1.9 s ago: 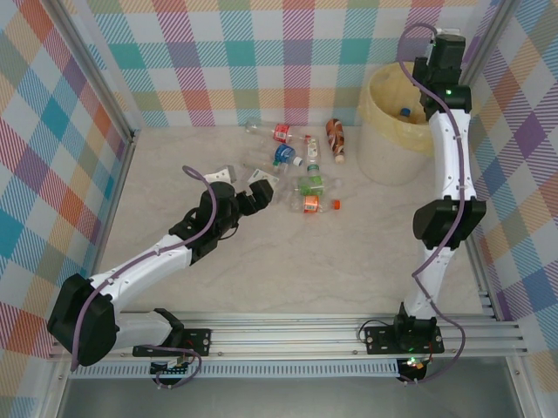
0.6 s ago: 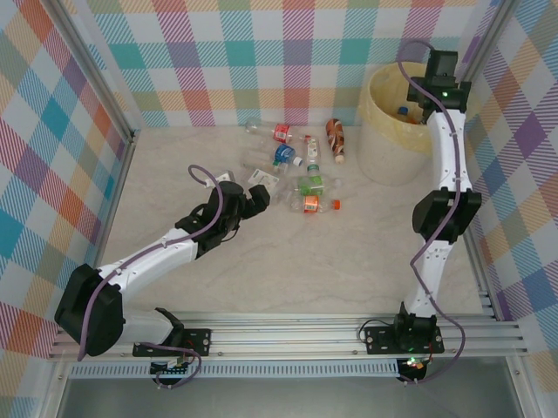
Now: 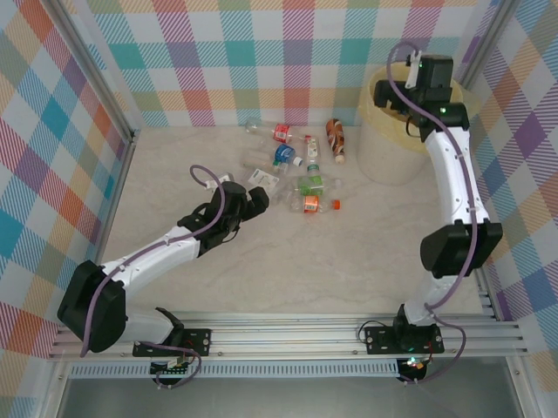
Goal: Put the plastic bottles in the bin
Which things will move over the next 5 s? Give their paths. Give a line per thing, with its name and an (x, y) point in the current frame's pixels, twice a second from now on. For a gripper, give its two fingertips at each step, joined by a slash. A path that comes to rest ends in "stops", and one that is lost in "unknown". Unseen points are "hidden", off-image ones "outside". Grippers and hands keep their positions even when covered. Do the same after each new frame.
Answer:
clear bottle with orange cap: (313, 204) (313, 204) (313, 204) (314, 204) (316, 208) (319, 209) (320, 201) (326, 173) (353, 130) (401, 81) (427, 85)
robot's left gripper: (233, 207)/(260, 195) (229, 211)/(255, 196) (228, 214)/(254, 197) (227, 215)/(253, 199) (227, 216)/(253, 199) (227, 216)/(253, 199) (227, 216)/(253, 199) (228, 216)/(253, 199) (231, 220)/(257, 204) (238, 217)/(262, 200) (242, 217)/(266, 202)
robot's right gripper: (383, 89)/(418, 91) (325, 156)/(347, 141) (300, 210)/(310, 188) (304, 220)/(309, 196) (308, 228)/(310, 205) (312, 228)/(312, 213) (310, 213)/(312, 200) (310, 180)/(317, 170) (340, 124)/(352, 119) (393, 71)/(408, 71) (420, 70)/(436, 73)

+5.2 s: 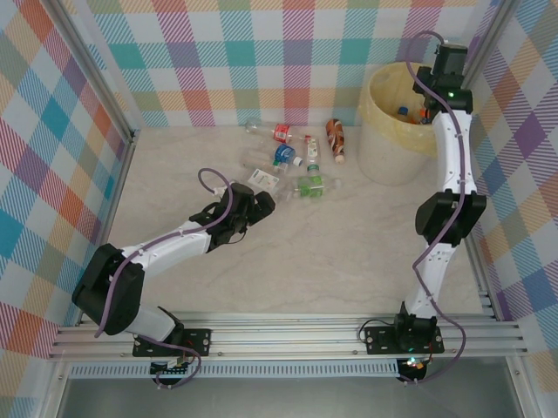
square clear bottle with white label: (268, 184) (268, 184) (268, 184) (268, 184) (268, 185) (268, 186) hidden (254, 202) (254, 201) hidden hidden
robot's left gripper: (242, 216)/(266, 201) (242, 217)/(266, 201) (245, 214)/(270, 199) (253, 206)/(279, 190) (273, 186)/(298, 172) (275, 186)/(300, 173) (248, 208)/(275, 196) (230, 214)/(259, 203) (235, 212)/(263, 201) (234, 216)/(261, 205) (238, 214)/(262, 205)
robot's right gripper: (426, 76)/(445, 79) (429, 79)/(464, 86) (416, 85)/(450, 96) (386, 120)/(411, 132) (373, 139)/(393, 150) (371, 139)/(390, 150) (368, 141)/(387, 151) (363, 143)/(382, 154) (360, 140)/(380, 150) (358, 144)/(379, 153) (357, 145)/(379, 154)

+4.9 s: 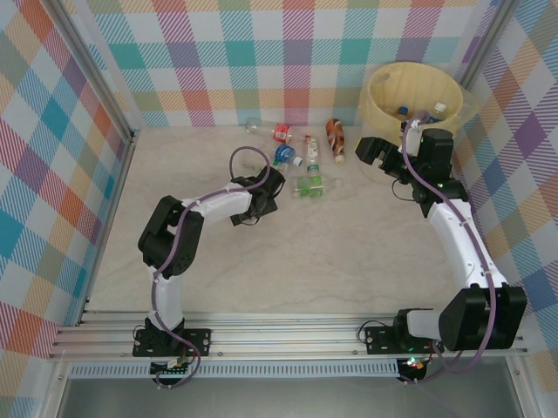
square clear bottle with white label: hidden hidden (258, 174) (282, 171) (295, 171) (297, 169) (300, 167) (340, 122) (362, 107) (379, 98) (393, 99)
robot's left gripper: (237, 215)/(262, 205) (238, 216)/(261, 209) (246, 192)/(270, 192) (265, 182)/(288, 190) (277, 183)/(300, 192) (277, 182)/(300, 190) (277, 180)/(305, 190) (216, 177)/(247, 168) (201, 204)/(232, 190) (200, 208)/(230, 193) (199, 210)/(229, 195)
robot's right gripper: (358, 145)/(379, 154) (351, 146)/(373, 154) (321, 148)/(339, 160) (293, 147)/(309, 160) (283, 156)/(296, 165) (285, 156)/(295, 162) (291, 150)/(302, 154) (326, 111)/(341, 113) (397, 50)/(412, 56) (407, 61)/(421, 68) (390, 71)/(407, 83)

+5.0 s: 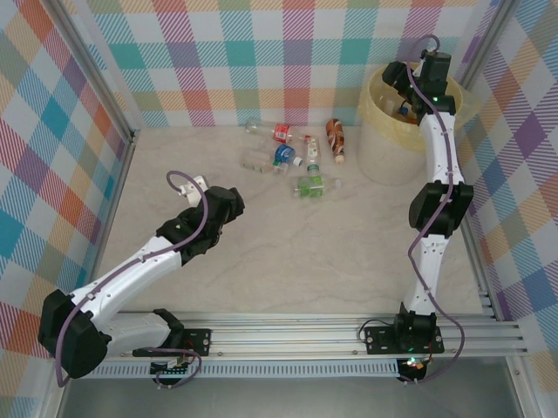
square clear bottle with white label: (393, 99) (395, 114) (397, 115) (398, 116) (398, 116) (398, 116) (398, 116) (398, 116) (398, 116) (398, 116) hidden
clear bottle with lime green label: (315, 185) (315, 185) (315, 185) (315, 185) (315, 186) (316, 192) (320, 202) (322, 196) (322, 178) (334, 142) (372, 105)
robot's left gripper: (199, 210)/(229, 195) (202, 212)/(232, 198) (209, 215)/(238, 201) (210, 216)/(238, 200) (211, 215)/(239, 199) (212, 218)/(240, 203) (213, 220)/(242, 205) (215, 219)/(243, 205) (226, 215)/(253, 201) (258, 203)/(283, 194) (280, 194)/(302, 186)
robot's right gripper: (390, 71)/(407, 83) (392, 64)/(412, 77) (378, 87)/(402, 90) (315, 161)/(330, 148) (303, 190)/(314, 169) (302, 205)/(308, 183) (311, 220)/(315, 197) (312, 210)/(315, 194) (309, 191)/(313, 179) (322, 142)/(333, 133) (366, 89)/(379, 88)

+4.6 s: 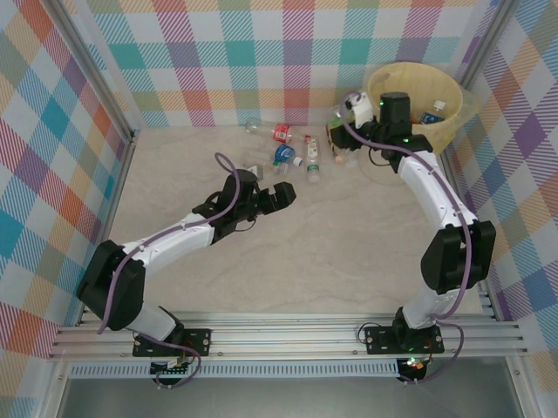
clear bottle with lime green label: (342, 136) (379, 97) (414, 82) (433, 96) hidden hidden hidden (432, 115) stops
clear bottle with green neck band: (263, 164) (263, 164) (263, 164) (263, 164) (263, 164) (263, 164) (263, 164) (263, 164) (263, 162) (267, 160) (276, 159)
robot's left gripper: (267, 200)/(291, 191) (281, 193)/(302, 186) (279, 196)/(301, 188) (278, 196)/(300, 188) (275, 197)/(298, 188) (267, 200)/(291, 189) (263, 190)/(287, 174) (266, 178)/(285, 160) (265, 175)/(278, 161) (264, 180)/(272, 174) (267, 185)/(277, 181)
robot's right gripper: (331, 131)/(342, 124) (376, 75)/(390, 75) (407, 72)/(422, 74) (427, 88)/(443, 88) (428, 93)/(456, 94) (421, 91)/(457, 98) (383, 131)/(405, 142) (374, 142)/(391, 153) (374, 144)/(392, 155) (373, 144)/(389, 156) (342, 151)/(356, 166)

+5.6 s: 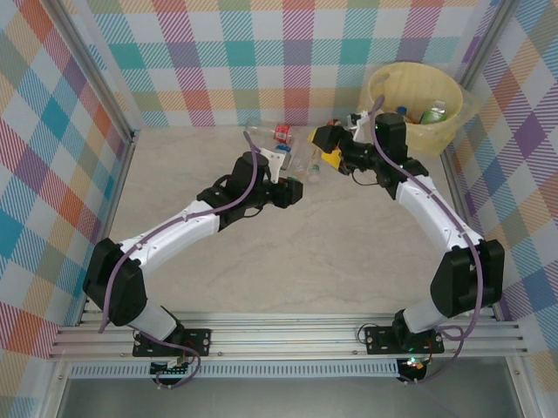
clear bottle with green neck band: (301, 163) (309, 164) (337, 135) (371, 100) (398, 71) hidden hidden (419, 117) stops
slim bottle with white and green label: (313, 159) (313, 159) (313, 159) (313, 159) (313, 159) (313, 159) (313, 159) (313, 159) (313, 159) (314, 156) (321, 138)
robot's left gripper: (292, 185)/(302, 188) (302, 188)/(312, 191) (304, 185)/(314, 189) (293, 180)/(317, 188) (254, 178)/(281, 177) (240, 184)/(268, 179) (242, 188)/(269, 181) (238, 193)/(265, 184) (234, 196)/(261, 186) stops
robot's right gripper: (310, 139)/(323, 155) (303, 151)/(313, 162) (306, 150)/(313, 158) (317, 122)/(328, 126) (411, 50)/(430, 55) (425, 82)/(449, 82) (389, 74)/(426, 74) (313, 105)/(341, 105) (306, 144)/(330, 144) (303, 159)/(321, 159) (309, 157)/(324, 155)

